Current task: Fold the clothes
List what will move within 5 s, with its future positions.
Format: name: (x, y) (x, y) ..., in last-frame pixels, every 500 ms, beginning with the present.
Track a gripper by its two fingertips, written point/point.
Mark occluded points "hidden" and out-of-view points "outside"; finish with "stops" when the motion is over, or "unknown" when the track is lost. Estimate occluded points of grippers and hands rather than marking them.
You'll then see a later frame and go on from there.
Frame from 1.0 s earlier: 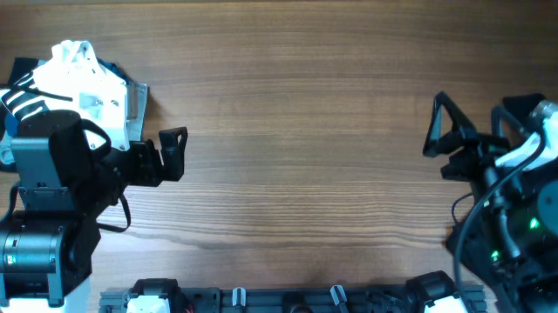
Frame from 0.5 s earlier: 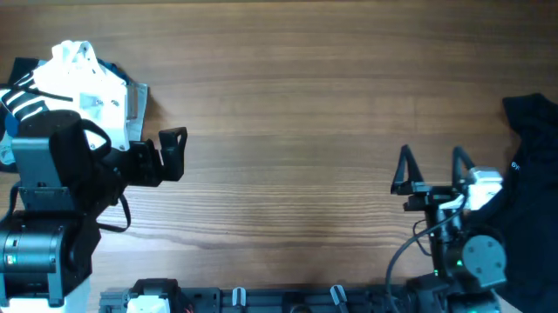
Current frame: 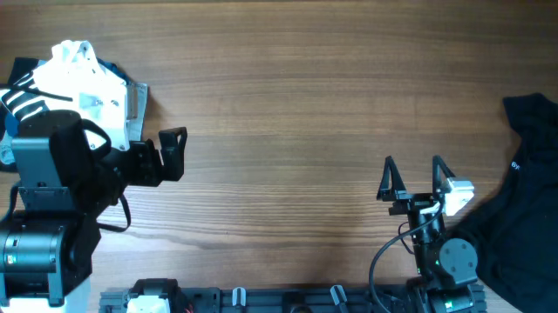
robot's left gripper: (130, 130)/(188, 134) (130, 130)/(188, 134) (130, 130)/(188, 134) (130, 130)/(188, 134) (130, 130)/(188, 134) (132, 135)/(188, 139) (133, 134)/(189, 137) (133, 134)/(189, 137) (133, 134)/(189, 137) (118, 97)/(180, 104) (123, 129)/(185, 141)

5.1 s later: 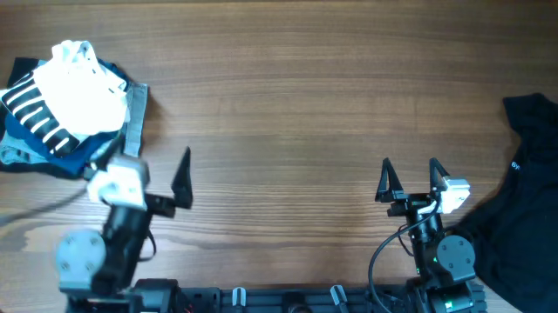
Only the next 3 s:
robot's left gripper: (131, 142)/(190, 155) (151, 157)/(202, 169) (160, 163)/(207, 173) stops

